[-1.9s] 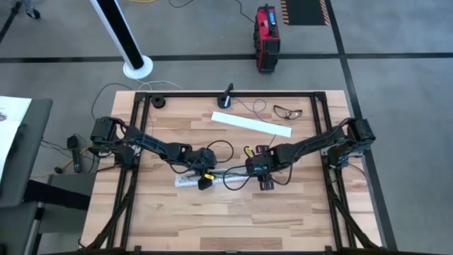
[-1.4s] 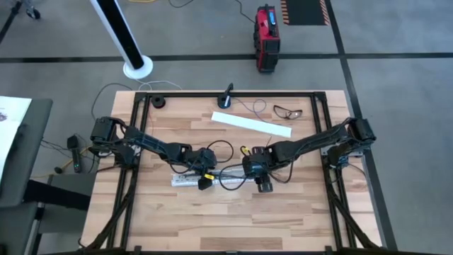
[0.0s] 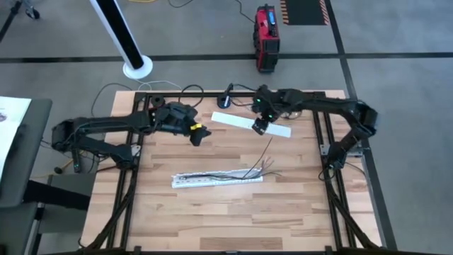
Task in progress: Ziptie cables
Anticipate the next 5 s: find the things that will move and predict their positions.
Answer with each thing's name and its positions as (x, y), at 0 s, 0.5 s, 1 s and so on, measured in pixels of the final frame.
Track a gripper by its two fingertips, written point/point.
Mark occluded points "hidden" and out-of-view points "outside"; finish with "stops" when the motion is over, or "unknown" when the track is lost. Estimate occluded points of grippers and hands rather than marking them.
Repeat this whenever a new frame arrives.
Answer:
white flat duct cover: (251, 124) (251, 124) (251, 124) (252, 124) (254, 125) (254, 126) (256, 131) (258, 132) stops
left gripper: (211, 134)/(211, 132) (207, 124)/(207, 122) (207, 114)/(207, 112) (214, 118)/(214, 116) (218, 121)/(218, 118) (217, 121)/(217, 119) (217, 122)/(217, 120) (221, 125)/(220, 120) (225, 128)/(223, 121) stops
right gripper: (253, 123)/(253, 119) (229, 118)/(230, 115) (236, 120)/(239, 113) (243, 125)/(246, 115) (248, 128)/(251, 118) (248, 130)/(251, 119) (250, 133)/(253, 124) (252, 135)/(256, 126) stops

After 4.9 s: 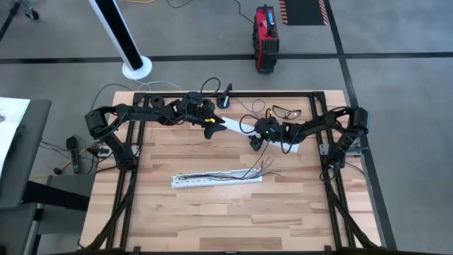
white flat duct cover: (258, 134) (264, 135) (269, 137) (271, 132) (273, 122) (275, 120) (276, 123) (277, 135) (279, 144) stops
white slotted duct with cables: (217, 178) (217, 178) (217, 178) (217, 178) (217, 178) (217, 178) (213, 175) (203, 168) (196, 164) stops
left gripper: (227, 129)/(225, 122) (226, 129)/(224, 122) (224, 129)/(223, 123) (210, 159)/(209, 150) (214, 176)/(212, 167) (210, 184)/(208, 174) (199, 183)/(199, 171) (183, 177)/(184, 166) (186, 157)/(184, 149) (218, 147)/(214, 139) (230, 155)/(227, 147)
right gripper: (250, 137)/(255, 127) (255, 138)/(260, 128) (260, 138)/(265, 129) (262, 134)/(268, 125) (264, 126)/(270, 115) (267, 125)/(273, 114) (268, 128)/(274, 117) (270, 140)/(275, 128) (271, 148)/(277, 135) stops

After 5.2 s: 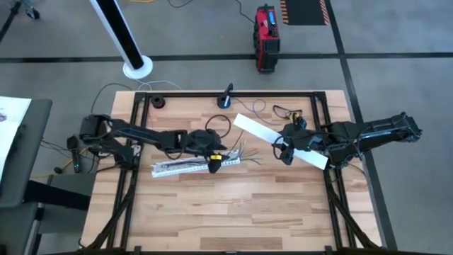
white flat duct cover: (280, 142) (279, 142) (279, 142) (278, 143) (279, 143) (279, 144) (278, 144) (278, 145) (279, 147) (280, 152) (266, 145)
white slotted duct with cables: (196, 164) (196, 164) (196, 164) (196, 164) (196, 164) (198, 168) (198, 170) (198, 171) (198, 173) (194, 179) (192, 180)
left gripper: (230, 158)/(227, 149) (227, 161)/(226, 151) (219, 162)/(221, 154) (217, 160)/(219, 153) (218, 162)/(221, 155) (220, 169)/(222, 163) (219, 171)/(222, 165) (219, 173)/(222, 167) (220, 177)/(223, 172) stops
right gripper: (272, 145)/(278, 132) (271, 146)/(277, 134) (270, 146)/(277, 134) (270, 146)/(276, 134) (270, 147)/(276, 135) (270, 148)/(276, 135) (270, 149)/(276, 136) (270, 149)/(276, 136) (271, 152)/(276, 138) (276, 155)/(277, 142) (277, 145)/(276, 135)

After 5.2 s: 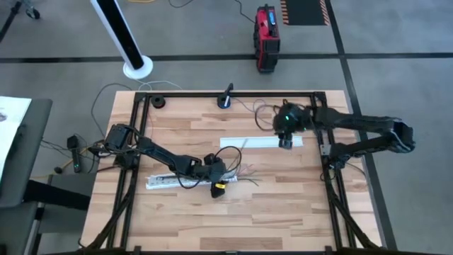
white flat duct cover: (261, 142) (261, 142) (258, 138) (253, 134) (249, 133) (248, 135) (246, 137) (246, 137) (248, 138) (236, 145) (232, 151)
small black round device with cord: (224, 102) (224, 102) (224, 102) (223, 102) (222, 102) (222, 102) (222, 102) (222, 102) (231, 101) (238, 102) (241, 102)
left gripper: (221, 178)/(222, 173) (219, 176)/(220, 170) (219, 175)/(219, 169) (220, 172)/(218, 166) (219, 157)/(217, 151) (216, 133)/(215, 130) (214, 110)/(213, 108) (212, 108)/(212, 106) (208, 113)/(208, 111) stops
right gripper: (277, 141)/(276, 132) (277, 142)/(276, 133) (275, 140)/(274, 131) (269, 136)/(270, 131) (266, 137)/(268, 134) (265, 143)/(267, 139) (264, 149)/(266, 145) (261, 158)/(266, 151) (259, 159)/(265, 152) (248, 159)/(253, 155) (242, 163)/(246, 160)

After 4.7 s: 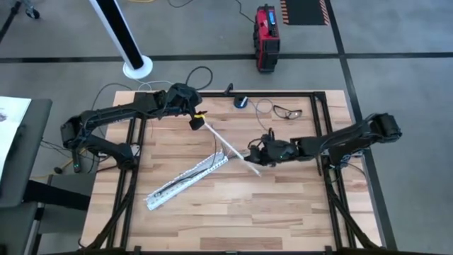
white flat duct cover: (231, 148) (233, 152) (234, 156) (234, 156) (232, 157) (224, 163) (223, 160) (222, 156) stops
white slotted duct with cables: (188, 180) (188, 180) (188, 180) (188, 180) (186, 181) (177, 186) (176, 187) stops
left gripper: (207, 113)/(207, 110) (205, 118)/(205, 116) (202, 124)/(202, 121) (202, 128)/(202, 126) (202, 130)/(202, 128) (203, 131)/(203, 128) (206, 131)/(206, 124) (209, 132)/(209, 120) (210, 133)/(212, 119) (205, 141)/(214, 128) (205, 142)/(216, 133)
right gripper: (244, 159)/(248, 156) (241, 166)/(244, 163) (238, 173)/(241, 170) (237, 182)/(241, 177) (237, 189)/(244, 184) (234, 186)/(241, 182) (239, 173)/(245, 170) (244, 160)/(249, 157) (247, 152)/(251, 149) (243, 166)/(247, 162) (245, 173)/(249, 169)

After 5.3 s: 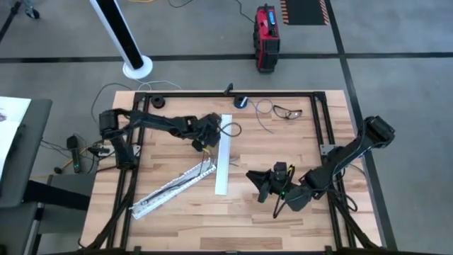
left gripper: (205, 143)/(216, 135) (208, 135)/(206, 131) (195, 147)/(195, 140) (192, 149)/(193, 142) (190, 153)/(191, 145) (199, 146)/(200, 140) (208, 139)/(209, 135) (216, 132)/(217, 129) (218, 127)/(221, 124) (220, 126)/(225, 123) (226, 124)/(231, 118)
right gripper: (246, 175)/(249, 171) (234, 189)/(236, 187) (228, 186)/(229, 181) (224, 183)/(226, 178) (223, 180)/(225, 174) (228, 160)/(229, 154) (233, 140)/(233, 134) (237, 124)/(237, 117) (238, 133)/(237, 126) (242, 161)/(242, 154) (247, 177)/(247, 171)

